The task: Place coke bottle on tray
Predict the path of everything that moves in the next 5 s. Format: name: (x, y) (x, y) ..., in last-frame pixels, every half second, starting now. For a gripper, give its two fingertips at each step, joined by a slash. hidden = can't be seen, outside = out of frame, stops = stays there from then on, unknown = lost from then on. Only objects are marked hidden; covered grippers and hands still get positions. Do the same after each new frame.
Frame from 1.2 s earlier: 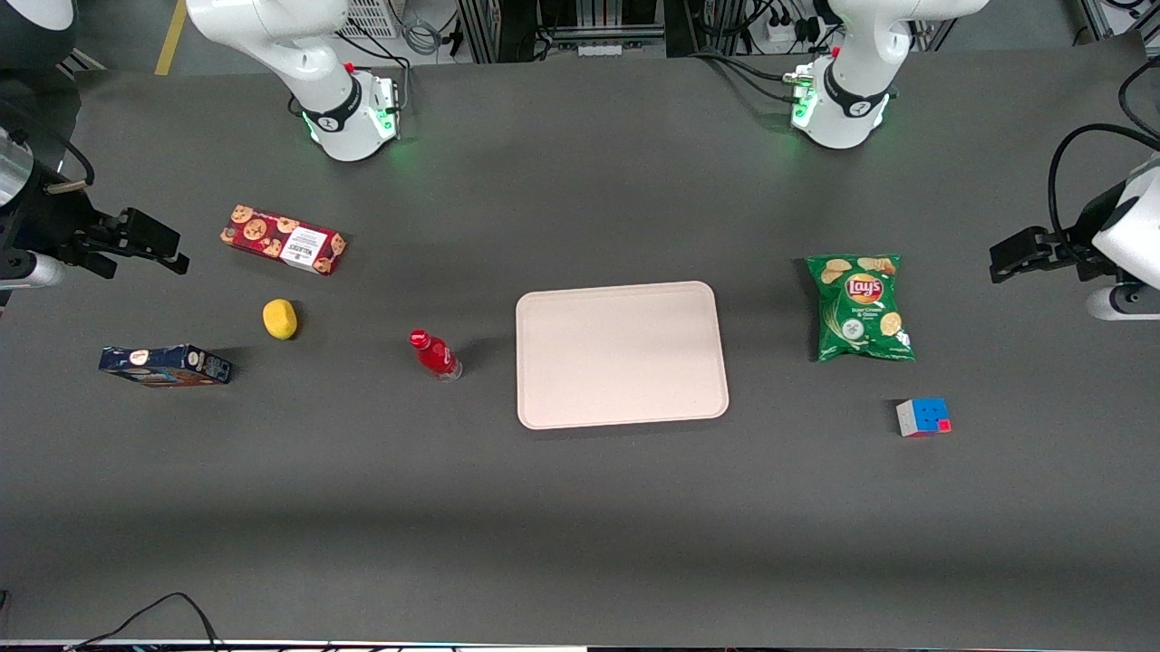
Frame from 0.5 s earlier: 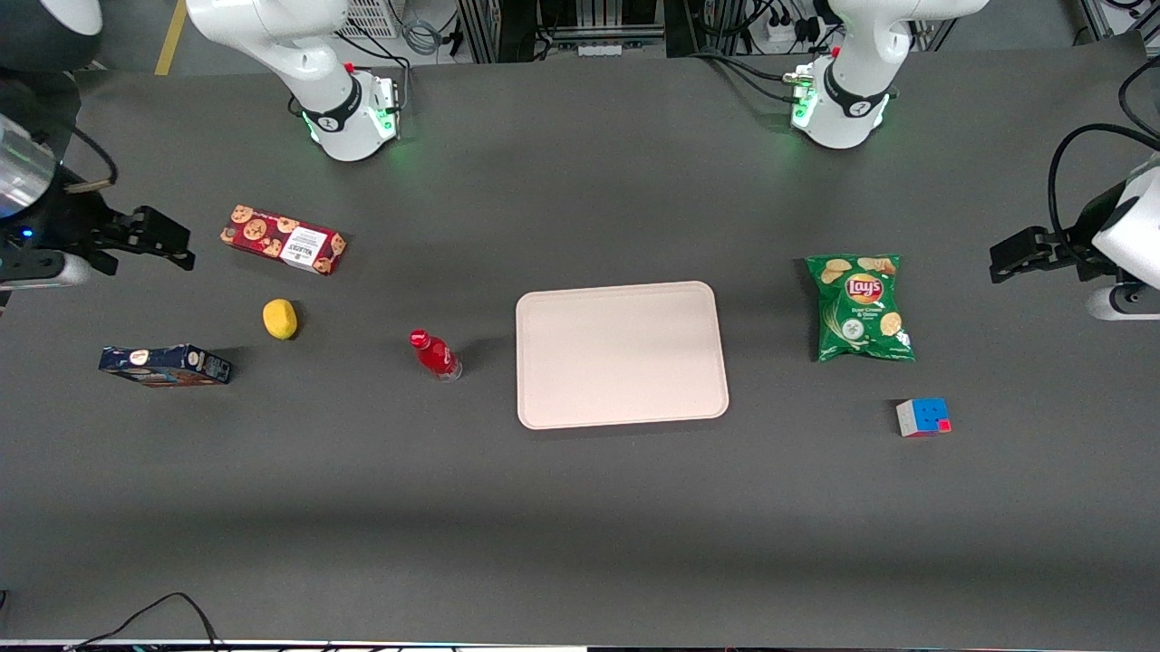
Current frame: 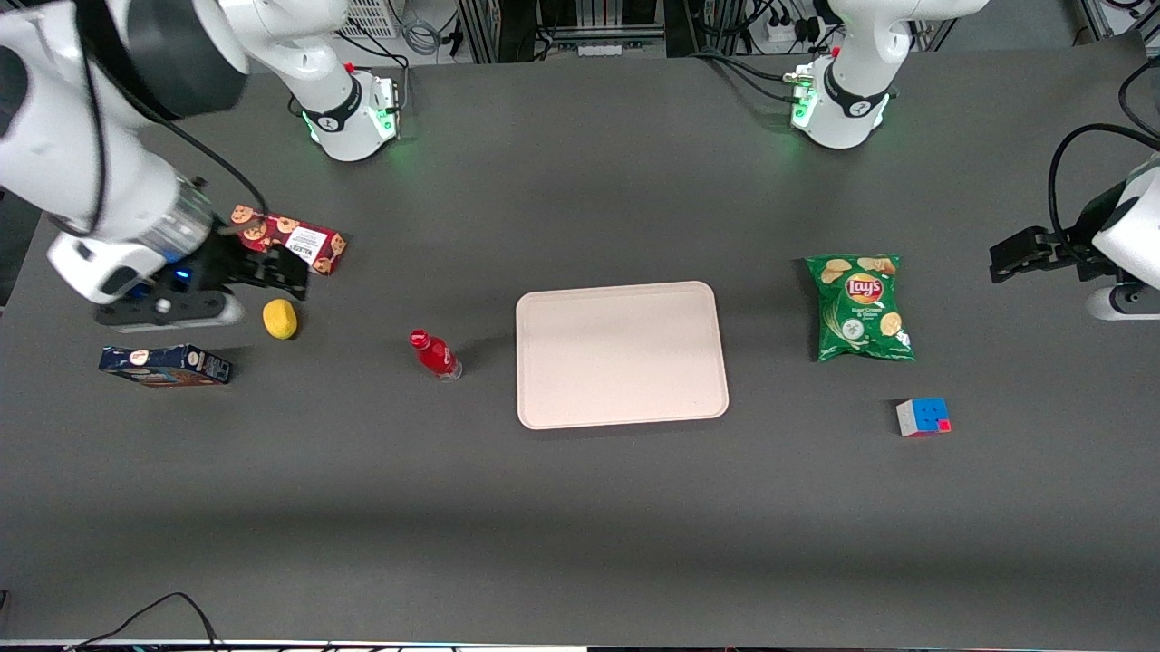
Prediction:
red coke bottle: (435, 355) (435, 355) (435, 355) (435, 355) (435, 355) (429, 353) (445, 314) (507, 314) (534, 332) (544, 349) (544, 350)
gripper: (233, 300)/(302, 294) (352, 341)/(412, 336) (385, 351)/(440, 346) (393, 342)/(444, 337) (406, 344)/(436, 341) (406, 340)/(423, 338) (403, 284)/(424, 283) (498, 279)/(518, 279) (532, 325)/(550, 327) (532, 332)/(549, 333) (518, 337)/(559, 341)

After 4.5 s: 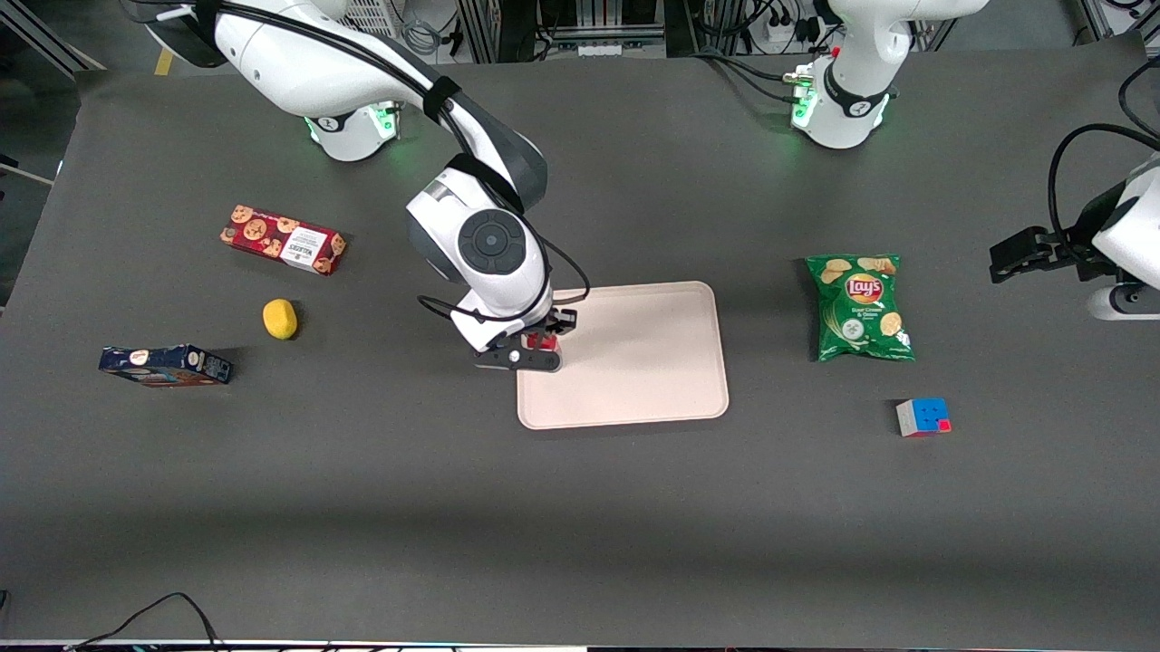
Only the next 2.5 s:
gripper: (532, 332)/(549, 333) (517, 337)/(559, 341) (340, 348)/(408, 345) (157, 311)/(224, 309) (121, 274)/(188, 276) (109, 279)/(171, 291)

